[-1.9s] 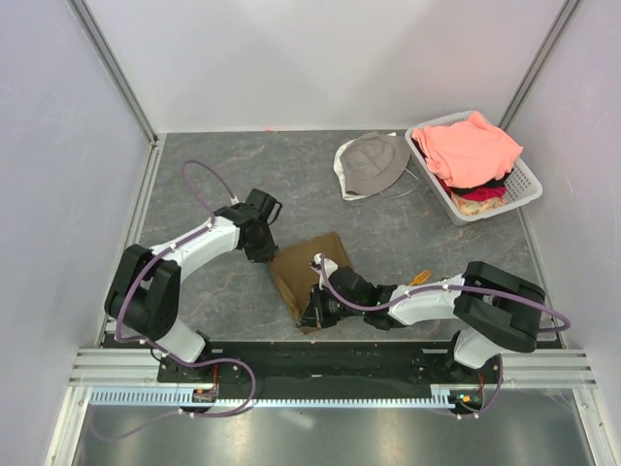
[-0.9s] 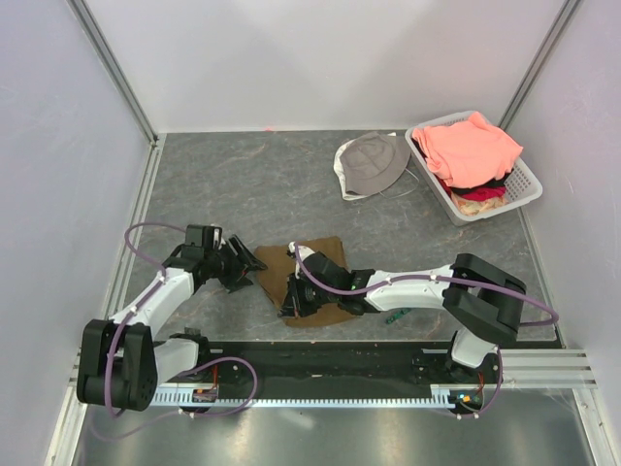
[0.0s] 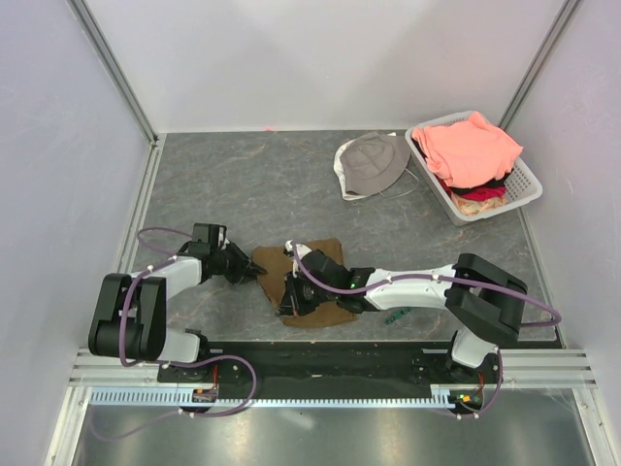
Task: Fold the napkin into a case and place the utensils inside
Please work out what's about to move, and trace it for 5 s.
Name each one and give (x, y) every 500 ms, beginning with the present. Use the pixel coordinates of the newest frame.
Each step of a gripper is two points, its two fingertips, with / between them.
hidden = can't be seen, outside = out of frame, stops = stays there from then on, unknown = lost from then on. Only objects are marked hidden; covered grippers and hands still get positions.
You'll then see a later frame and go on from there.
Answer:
brown napkin: (305, 282) (297, 289) (296, 290) (294, 290) (300, 290) (301, 288) (297, 283) (301, 274) (302, 271) stops
robot's left gripper: (264, 273)/(264, 271) (259, 272)/(259, 272) (257, 273)/(257, 273) (260, 267)/(260, 267) (282, 265)/(282, 265) (279, 265)/(279, 265) (241, 263)/(250, 255) (241, 255)/(250, 248) (219, 251)/(227, 242) (229, 260)/(235, 249) (233, 255)/(240, 241)
robot's right gripper: (278, 313)/(278, 313) (269, 280)/(284, 275) (275, 259)/(275, 259) (272, 261)/(272, 261) (274, 260)/(274, 260) (286, 257)/(286, 257) (310, 276)/(311, 276) (327, 262)/(328, 261) (291, 292)/(309, 276) (279, 323)/(290, 309) (282, 321)/(285, 317)

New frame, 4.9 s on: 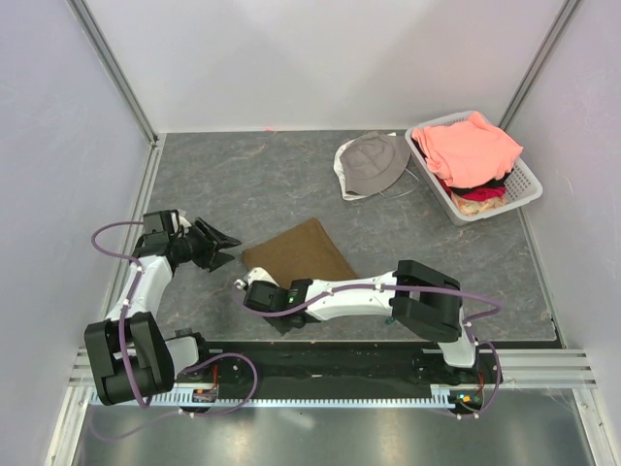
brown napkin: (302, 269) (302, 264) (305, 258) (305, 259) (303, 263) (300, 273) (308, 275) (321, 274) (329, 272) stops
robot's left gripper: (233, 256)/(239, 243) (237, 268)/(245, 251) (244, 270)/(252, 252) (248, 264)/(255, 247) (249, 249)/(249, 249) (245, 253)/(245, 253) (271, 241)/(271, 241) (288, 243)/(288, 243) (285, 238)/(285, 238) (288, 238)/(293, 238) (295, 228)/(317, 226)
robot's right gripper: (281, 322)/(288, 316) (284, 307)/(284, 307) (287, 285)/(287, 285) (286, 285)/(286, 285) (290, 301)/(290, 301) (282, 319)/(282, 319) (306, 310)/(306, 310) (322, 311)/(324, 311) (334, 298)/(347, 298) (335, 271)/(338, 272) (331, 272)/(333, 272)

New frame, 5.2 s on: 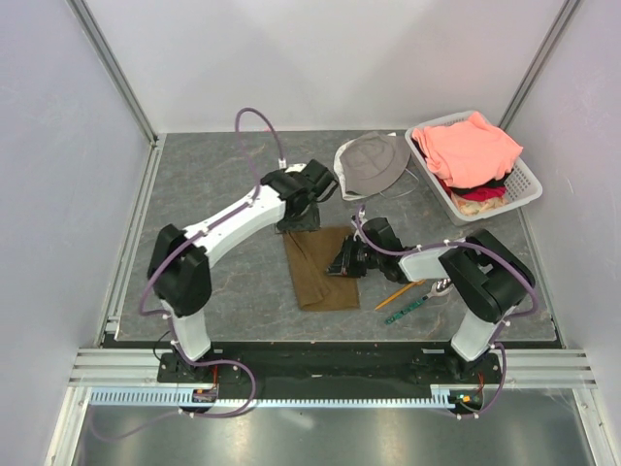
brown napkin: (323, 269) (319, 273) (316, 277) (313, 280) (313, 282) (312, 282) (312, 282) (313, 281) stops
robot's left gripper: (287, 232)/(309, 230) (277, 244)/(296, 241) (283, 243)/(295, 242) (287, 247)/(287, 247) (291, 244)/(291, 244) (302, 250)/(302, 250) (304, 250)/(304, 250) (308, 250)/(308, 250) (314, 255)/(314, 255) (312, 247)/(318, 245) (288, 225)/(290, 225)
robot's right gripper: (326, 273)/(327, 273) (312, 278)/(315, 278) (315, 257)/(316, 257) (310, 254)/(310, 254) (304, 248)/(304, 248) (301, 246)/(301, 246) (306, 245)/(306, 245) (310, 243)/(310, 243) (308, 242)/(308, 242) (317, 234)/(320, 235) (314, 234)/(327, 236)

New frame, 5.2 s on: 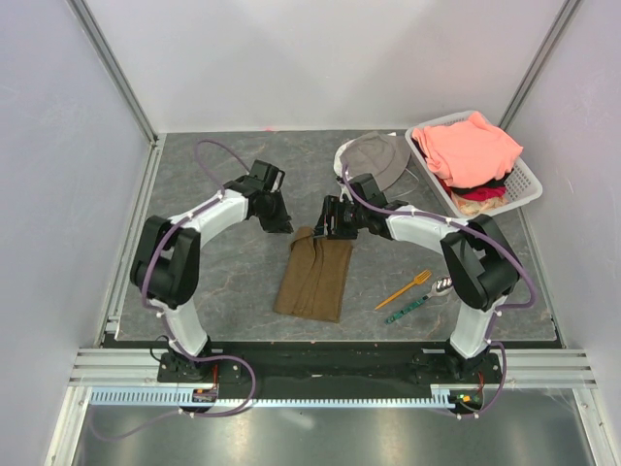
brown napkin: (314, 277) (319, 276) (324, 275) (327, 275) (330, 274) (332, 273) (332, 273) (330, 273) (319, 279) stops
robot's left gripper: (291, 230)/(292, 230) (297, 237)/(297, 237) (307, 241)/(307, 241) (307, 241)/(307, 241) (311, 243)/(311, 243) (312, 243)/(312, 243) (324, 255)/(324, 255) (314, 288)/(314, 288) (298, 304)/(298, 304) (307, 312)/(321, 312) (339, 321)/(357, 326)
robot's right gripper: (313, 235)/(328, 237) (320, 240)/(324, 240) (323, 239)/(328, 239) (320, 236)/(336, 236) (321, 240)/(336, 239) (334, 234)/(337, 234) (332, 235)/(347, 233) (328, 281)/(343, 277) (312, 294)/(325, 291) (338, 268)/(362, 268) (387, 255)/(411, 264)

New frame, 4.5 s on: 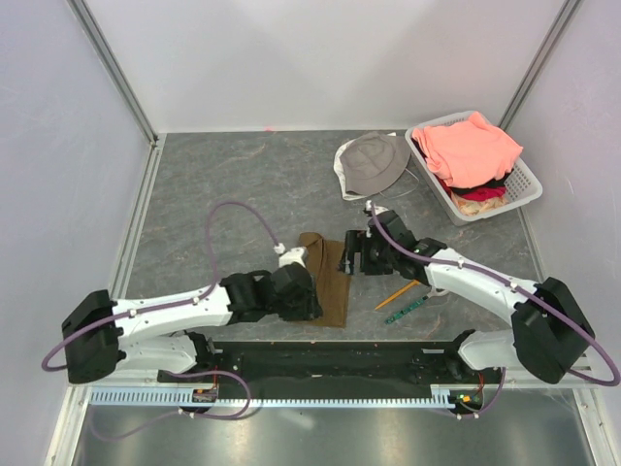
robot's left gripper: (308, 312)/(321, 312) (339, 321)/(357, 326) (335, 321)/(348, 324) (342, 319)/(342, 319) (339, 314)/(339, 314) (343, 312)/(343, 312) (343, 313)/(343, 313) (343, 312)/(343, 312) (339, 311)/(347, 312) (320, 256)/(320, 256) (321, 262)/(321, 262)
robot's right gripper: (338, 268)/(363, 268) (387, 255)/(411, 264) (383, 262)/(407, 269) (365, 268)/(386, 274) (346, 266)/(364, 273) (342, 269)/(357, 275) (341, 266)/(354, 271) (343, 262)/(350, 264) (347, 258)/(347, 258) (347, 257)/(347, 257) (341, 254)/(341, 254)

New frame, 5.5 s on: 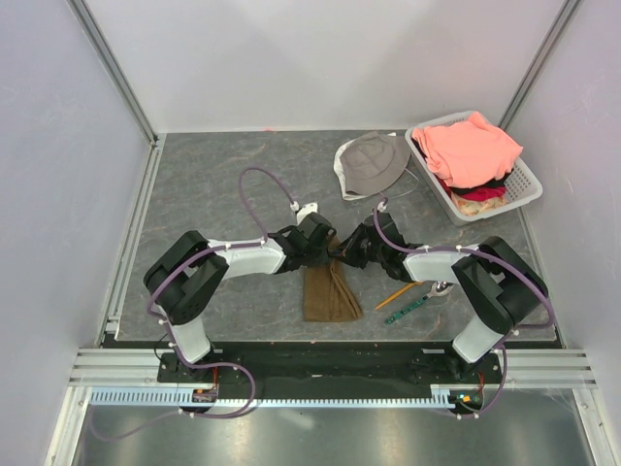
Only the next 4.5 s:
robot's left gripper: (328, 258)/(328, 258) (318, 260)/(318, 260) (313, 269)/(313, 269) (319, 267)/(319, 267) (311, 267)/(312, 267) (312, 268)/(320, 267) (317, 267)/(317, 267) (315, 266)/(315, 266) (310, 269)/(310, 269) (309, 268)/(309, 268)
robot's right gripper: (329, 254)/(329, 254) (332, 254)/(332, 254) (330, 252)/(330, 252) (319, 257)/(319, 257) (318, 256)/(318, 256) (318, 256)/(318, 256) (316, 255)/(320, 259) (321, 248)/(339, 255) (333, 291)/(335, 292) (326, 287)/(337, 284)

